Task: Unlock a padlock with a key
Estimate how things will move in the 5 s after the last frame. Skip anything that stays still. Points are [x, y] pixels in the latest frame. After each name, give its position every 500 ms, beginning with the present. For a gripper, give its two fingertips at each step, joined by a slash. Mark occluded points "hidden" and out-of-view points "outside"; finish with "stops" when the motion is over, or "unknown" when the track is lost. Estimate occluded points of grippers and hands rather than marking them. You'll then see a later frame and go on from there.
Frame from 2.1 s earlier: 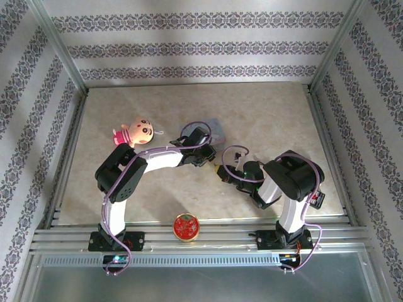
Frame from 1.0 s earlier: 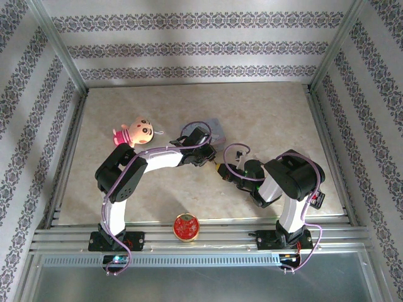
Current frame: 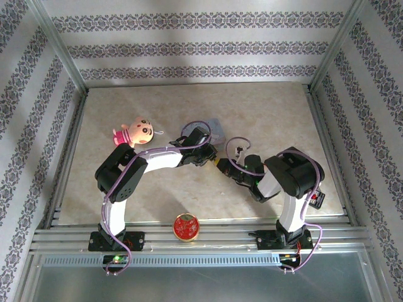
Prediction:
robot's right gripper: [215, 161]/[215, 161] [213, 158]/[213, 159] [209, 156]/[209, 156] [213, 157]/[216, 160] [219, 161]/[222, 162] [215, 160]/[225, 159] [216, 159]/[223, 159] [214, 160]/[219, 161] [212, 159]/[215, 160] [214, 159]/[214, 159] [212, 156]/[212, 156]

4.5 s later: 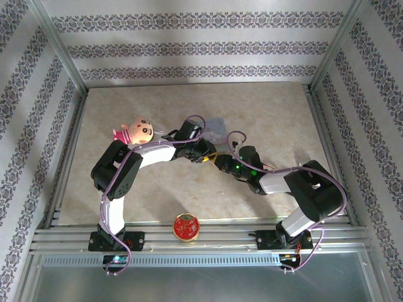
robot's left gripper: [212, 156]/[216, 153] [210, 153]/[214, 149] [211, 151]/[214, 148] [209, 154]/[213, 151] [208, 156]/[212, 153] [208, 156]/[212, 153] [208, 155]/[213, 152] [207, 154]/[213, 149] [205, 156]/[214, 148] [205, 151]/[210, 148] [206, 149]/[209, 147]
robot's right gripper: [214, 159]/[214, 159] [212, 156]/[212, 156] [212, 153]/[213, 156] [217, 156]/[222, 160] [218, 160]/[222, 162] [213, 158]/[216, 160] [210, 158]/[213, 159] [209, 156]/[209, 156] stops

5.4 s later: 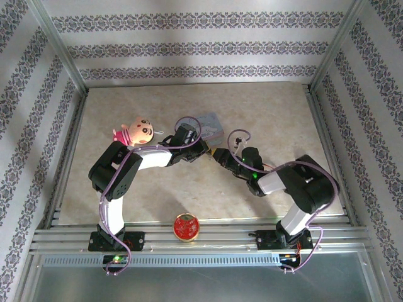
light blue tin box: [203, 131] [204, 132] [205, 132] [206, 131] [206, 131] [205, 131] [203, 131] [204, 132] [207, 136] stops
small key on key ring: [210, 155] [211, 156] [210, 157] hidden hidden hidden hidden [214, 157] [215, 160] [215, 163] [214, 164]
robot's left gripper: [208, 148]/[208, 148] [209, 149]/[210, 149] [210, 151]/[210, 151] [211, 151]/[211, 151] [211, 150]/[211, 150] [211, 150]/[211, 150] [210, 149]/[210, 149] [209, 152]/[214, 147] [199, 161]/[212, 146] [188, 149]/[204, 138] [185, 146]/[203, 137]
robot's right gripper: [212, 151]/[215, 153] [213, 151]/[217, 150] [211, 159]/[216, 157] [209, 159]/[214, 156] [209, 157]/[214, 155] [211, 155]/[213, 154] [211, 154]/[211, 154] [214, 156]/[214, 156] [217, 161]/[217, 161] [216, 167]/[216, 167] [214, 166]/[219, 167]

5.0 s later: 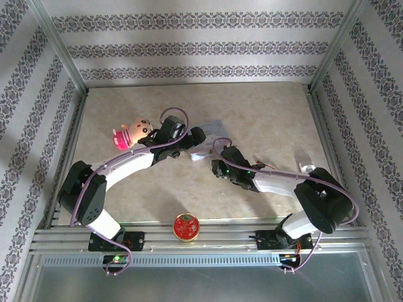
small metal padlock: [212, 157] [212, 157] [211, 157] [210, 157] [211, 156] [211, 156] [212, 155] [214, 152] [215, 149] stops
small key on key ring: [214, 164] [213, 165] [213, 166] [212, 166] [212, 166] [213, 165] [214, 164] [215, 161] [215, 159] [216, 157] [216, 155]
robot's left gripper: [185, 146]/[203, 137] [179, 141]/[198, 133] [178, 137]/[198, 131] [174, 137]/[194, 133] [173, 139]/[193, 135] [168, 139]/[189, 135] stops
robot's right gripper: [214, 166]/[219, 167] [217, 157]/[225, 160] [214, 160]/[223, 162] [209, 162]/[218, 163] [210, 163]/[217, 163] [212, 162]/[216, 163] [215, 160]/[218, 160] [215, 158]/[218, 159] [215, 155]/[219, 156] [216, 153]/[219, 154] [216, 151]/[219, 153]

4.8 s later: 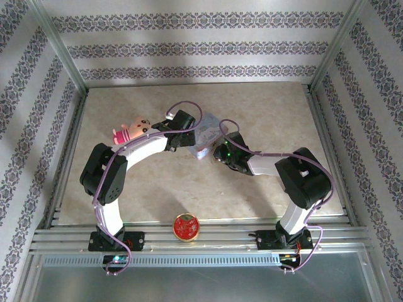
small metal padlock: [215, 147] [216, 146] [216, 145] [217, 144] [218, 144] [222, 143] [229, 144] [237, 146] [242, 145] [241, 144] [239, 150]
small key on key ring: [216, 155] [215, 153] [215, 151] [216, 151] [216, 150] [220, 149] [228, 150] [236, 153] [242, 152] [242, 150] [242, 154]
robot's left gripper: [168, 139]/[189, 138] [168, 139]/[189, 138] [168, 140]/[189, 138] [168, 140]/[189, 138] [168, 140]/[189, 138] [169, 140]/[188, 138] [170, 139]/[181, 137] [176, 129]/[186, 127] [178, 124]/[189, 120] [171, 114]/[187, 107] [148, 124]/[166, 115]
robot's right gripper: [216, 152]/[218, 153] [215, 151]/[217, 152] [216, 149]/[217, 150] [218, 149]/[218, 149] [218, 149]/[218, 149] [222, 146]/[222, 146] [233, 143]/[233, 143] [242, 151]/[242, 151] [243, 148]/[243, 148] [244, 146]/[244, 146] [242, 151]/[242, 151]

